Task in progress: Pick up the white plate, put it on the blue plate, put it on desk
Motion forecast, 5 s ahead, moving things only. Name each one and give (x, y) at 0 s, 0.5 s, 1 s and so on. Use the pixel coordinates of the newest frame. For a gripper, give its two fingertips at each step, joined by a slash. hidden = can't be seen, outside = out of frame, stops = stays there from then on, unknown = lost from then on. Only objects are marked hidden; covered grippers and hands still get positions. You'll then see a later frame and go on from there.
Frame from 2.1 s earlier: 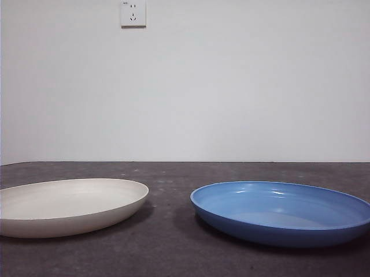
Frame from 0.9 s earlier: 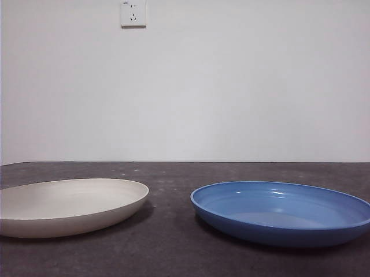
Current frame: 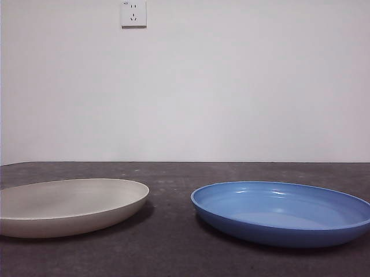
white plate: (62, 208) (62, 208) (62, 208) (62, 208) (62, 208) (62, 208) (62, 208) (69, 195) (111, 158) (189, 117) (271, 154)
left gripper: outside outside outside outside (33, 118)/(0, 144) (42, 168)/(0, 193) (37, 176)/(0, 197) (18, 187)/(2, 194) (48, 159)/(37, 163) (125, 119)/(115, 124) (193, 145)/(182, 148)

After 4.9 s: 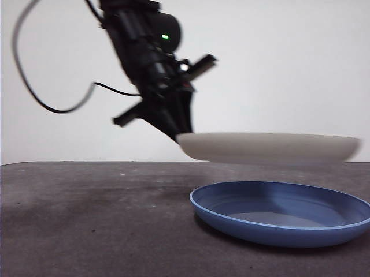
white plate: (269, 148) (283, 191) (285, 191) (280, 200) stops
left gripper: (191, 140)/(180, 144) (207, 175)/(195, 174) (211, 174)/(198, 173) (227, 168)/(193, 178) (240, 119)/(187, 144) (228, 47)/(175, 83) outside outside outside outside outside
right gripper: outside outside outside outside outside outside outside outside outside (338, 77)/(369, 107) (311, 146)/(368, 172)

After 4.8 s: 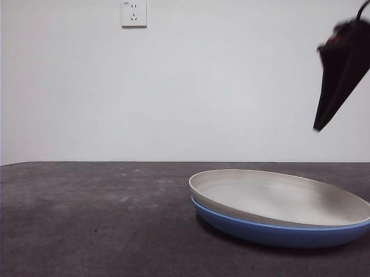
white plate: (279, 202) (279, 202) (277, 202) (272, 196) (247, 178) (208, 160) (180, 185) (180, 193) (180, 198) stops
blue plate: (282, 214) (282, 214) (280, 214) (276, 206) (252, 187) (212, 170) (185, 196) (184, 204) (184, 209) stops
right gripper: (316, 130)/(369, 157) (303, 173)/(365, 197) (319, 203)/(348, 207) (327, 195)/(343, 194) (305, 173)/(319, 171) (268, 158)/(280, 157) (245, 185)/(259, 184) (239, 190)/(262, 198) (237, 174)/(277, 192) (268, 77)/(326, 110) outside

